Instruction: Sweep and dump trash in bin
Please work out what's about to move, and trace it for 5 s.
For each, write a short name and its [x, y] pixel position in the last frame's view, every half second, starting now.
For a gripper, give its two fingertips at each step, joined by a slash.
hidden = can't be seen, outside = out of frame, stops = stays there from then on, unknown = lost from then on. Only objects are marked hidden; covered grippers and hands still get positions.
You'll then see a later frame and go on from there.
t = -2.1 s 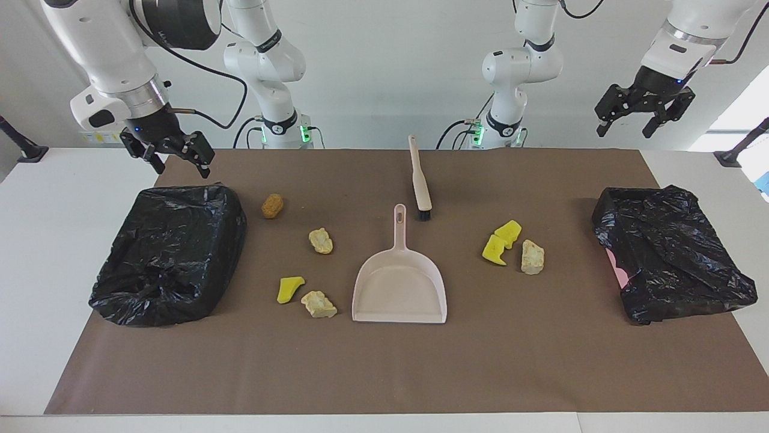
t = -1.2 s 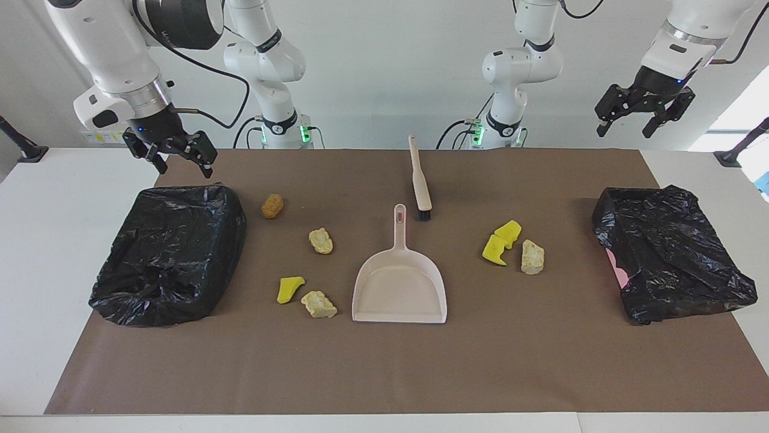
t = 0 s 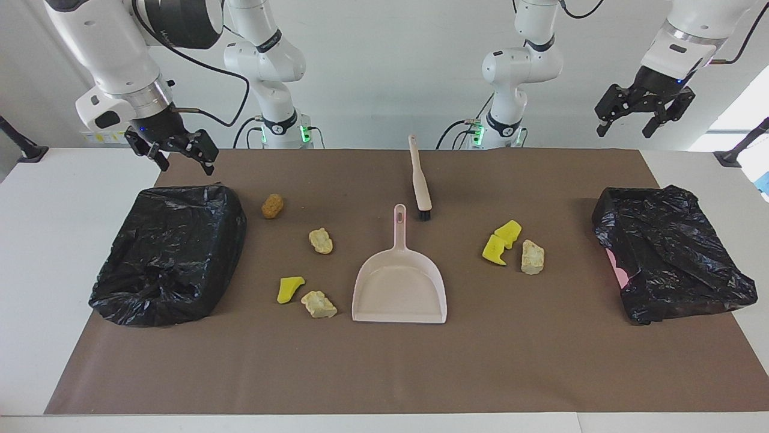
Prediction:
robot's left gripper: [603, 134]/[646, 134] [603, 134]/[646, 134] [603, 134]/[646, 134] [603, 134]/[646, 134] [603, 134]/[646, 134] [599, 133]/[642, 134] [585, 132]/[628, 133] [530, 123]/[569, 125] [494, 122]/[529, 125] [490, 125]/[524, 128] [490, 126]/[524, 129]
robot's right gripper: [168, 169]/[209, 173] [168, 169]/[209, 173] [168, 169]/[209, 172] [168, 168]/[209, 172] [170, 168]/[212, 172] [220, 184]/[264, 182] [299, 222]/[339, 219] [346, 236]/[381, 236] [378, 238]/[411, 242] [386, 235]/[411, 238] [386, 230]/[409, 233]

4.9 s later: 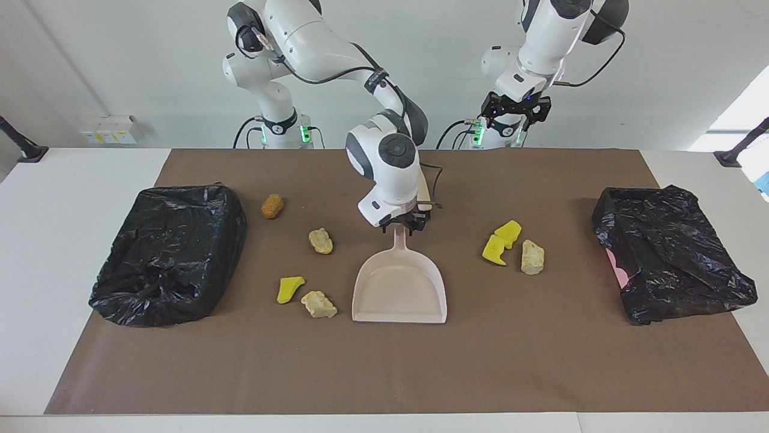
pink dustpan: [399, 278] [398, 278] [393, 278] [392, 277] [393, 277] [401, 279] [384, 273] [381, 265] [372, 258] [369, 252] [371, 243]
beige hand brush: [419, 180] [419, 180] [419, 180] [419, 180] [419, 180] [419, 180] [419, 180] [419, 180] [419, 180] [422, 181] [454, 188]
robot's left gripper: [490, 126]/[524, 129] [490, 127]/[524, 129] [489, 127]/[523, 130] [469, 136]/[502, 137] [457, 138]/[489, 139] [438, 145]/[468, 145] [409, 162]/[437, 162] [402, 159]/[430, 160] [405, 159]/[422, 159] [412, 159]/[420, 159] [436, 157]/[444, 157]
robot's right gripper: [386, 231]/[410, 233] [390, 230]/[405, 232] [392, 230]/[402, 231] [390, 229]/[403, 230] [389, 229]/[400, 229] [388, 229]/[399, 227] [352, 224]/[363, 220] [336, 225]/[346, 218] [323, 227]/[331, 219] [319, 227]/[326, 218] [313, 222]/[319, 212]

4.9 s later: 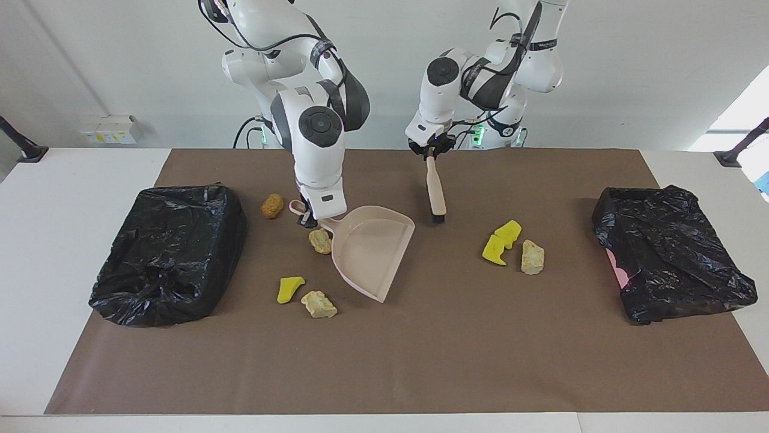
pink dustpan: [365, 245] [384, 238] [398, 233] [400, 233] [400, 233] [400, 233] [400, 233] [398, 237] [384, 241] [354, 237] [308, 223]
beige hand brush: [434, 184] [502, 197] [561, 216] [564, 239] [521, 238] [464, 223] [438, 215] [464, 208] [479, 195] [446, 182] [411, 179]
yellow sponge piece: [494, 250] [494, 250] [494, 250] [494, 250] [475, 244] [425, 231] [392, 225] [388, 231] [375, 233] [345, 228] [298, 214]
yellow sponge piece: [508, 232] [508, 232] [508, 232] [508, 232] [491, 227] [445, 212] [415, 206] [413, 215] [404, 220] [377, 214] [331, 198]
pale beige chunk: [532, 256] [532, 256] [532, 256] [532, 256] [504, 250] [446, 236] [417, 230] [418, 237] [406, 242] [376, 238] [330, 223]
robot's left gripper: [424, 159]/[432, 159] [481, 157]/[490, 157] [553, 182]/[563, 181] [552, 213]/[561, 212] [515, 208]/[524, 209] [458, 191]/[466, 192] [428, 185]/[436, 187] [451, 179]/[459, 179] [474, 164]/[483, 163] [433, 148]/[441, 147] [392, 152]/[400, 153]
robot's right gripper: [314, 225]/[320, 215] [330, 219]/[334, 210] [353, 227]/[355, 218] [353, 228]/[354, 219] [353, 228]/[354, 219] [353, 228]/[354, 219] [352, 228]/[354, 219] [352, 229]/[354, 220] [337, 232]/[340, 223] [298, 222]/[303, 212] [250, 213]/[255, 202]

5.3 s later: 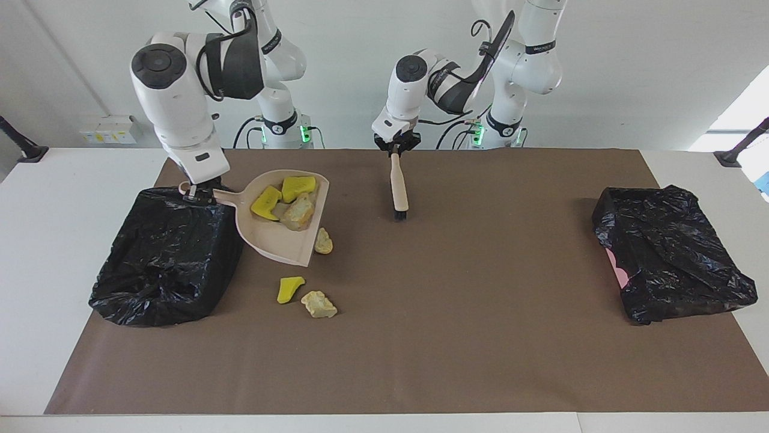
pink dustpan: [275, 212] [229, 194] [171, 184] [127, 196] [119, 209] [127, 214] [120, 209] [114, 207] [106, 203] [109, 201] [134, 204]
yellow sponge piece: [266, 203] [219, 187] [162, 177] [117, 188] [115, 201] [136, 210] [150, 213] [144, 210] [148, 212] [163, 219] [162, 220]
yellow sponge piece: [298, 186] [251, 168] [194, 159] [154, 171] [149, 187] [166, 199] [179, 204] [177, 210] stops
pale beige chunk: [298, 212] [252, 193] [194, 184] [153, 196] [162, 213] [192, 226] stops
robot's left gripper: [389, 156]/[397, 156] [390, 158]/[398, 158] [387, 162]/[409, 160] [411, 185]/[439, 178] [467, 203]/[495, 194] [522, 203]/[552, 198] [559, 185]/[594, 184] [582, 146]/[622, 146] stops
robot's right gripper: [214, 203]/[219, 192] [166, 192]/[170, 181] [106, 181]/[110, 170] [50, 183]/[56, 171] [29, 198]/[35, 186] [60, 191]/[66, 181] [46, 185]/[52, 175] [33, 181]/[36, 169] [31, 182]/[33, 170] [29, 178]/[34, 166] [62, 182]/[69, 172]

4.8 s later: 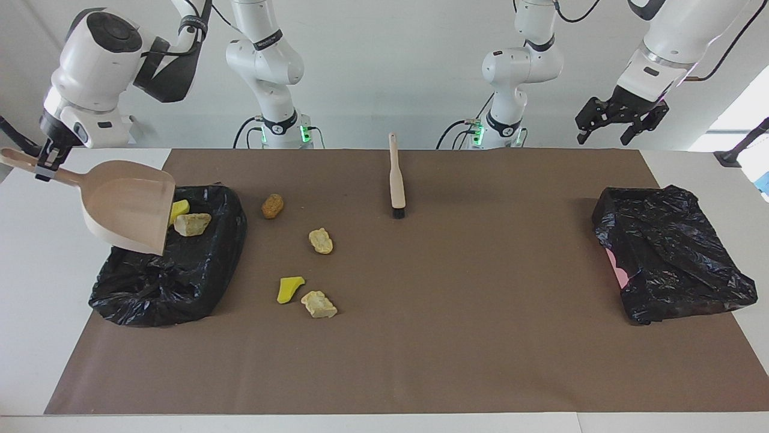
pink dustpan: [120, 202] [153, 206] [202, 214] [259, 219] [317, 222] [374, 243] [395, 276] [403, 294] stops
robot's left gripper: [583, 141]/[623, 142] [583, 141]/[623, 141] [583, 141]/[623, 141] [583, 141]/[623, 141] [583, 141]/[623, 141] [583, 141]/[623, 141] [583, 140]/[623, 140] [583, 140]/[623, 140] [591, 154]/[633, 154] [544, 194]/[585, 192] [468, 220]/[507, 221]
robot's right gripper: [43, 178]/[49, 168] [91, 185]/[99, 176] [151, 179]/[162, 171] [219, 176]/[232, 170] [301, 169]/[313, 166] [367, 191]/[379, 190] [393, 227]/[405, 228] [398, 245]/[412, 245] [382, 235]/[416, 237] [368, 190]/[402, 190] [373, 164]/[403, 164]

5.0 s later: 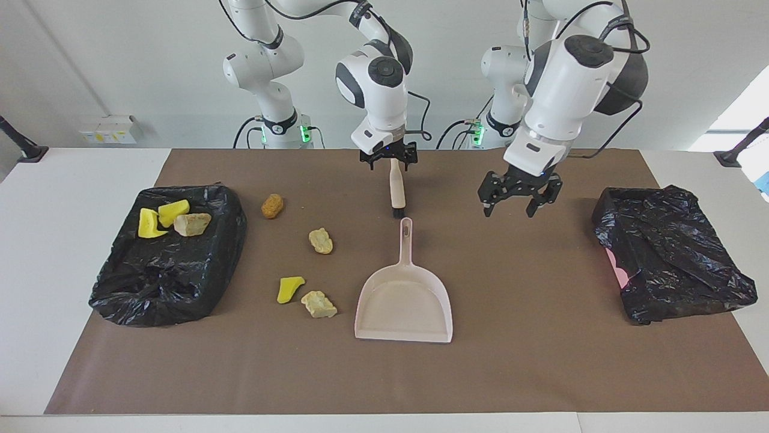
pink dustpan: [404, 296] [404, 296] [404, 296] [404, 296] [411, 296] [432, 295] [471, 267] [458, 243] [436, 238] stops
beige hand brush: [396, 179] [396, 179] [396, 179] [396, 179] [393, 181] [374, 179] [319, 182] [277, 184] [259, 176] [260, 178] [281, 192]
brown nugget: [273, 206] [273, 206] [273, 206] [273, 206] [273, 206] [273, 206] [273, 206] [273, 206] [273, 206] [273, 206] [290, 215]
robot's left gripper: [467, 220]/[506, 221] [410, 245]/[446, 245] [391, 244]/[423, 244] [391, 243]/[421, 243] [403, 245]/[414, 245] [440, 239]/[451, 242] [506, 216]/[517, 223] [506, 209]/[513, 218] [480, 210]/[485, 219] stops
robot's right gripper: [372, 164]/[403, 164] [375, 156]/[404, 156] [377, 157]/[404, 158] [384, 161]/[398, 162] [390, 163]/[398, 163] [378, 158]/[386, 159] [325, 156]/[333, 158] [290, 157]/[298, 161] [271, 147]/[279, 151] [276, 156]/[283, 159] [290, 166]/[298, 168]

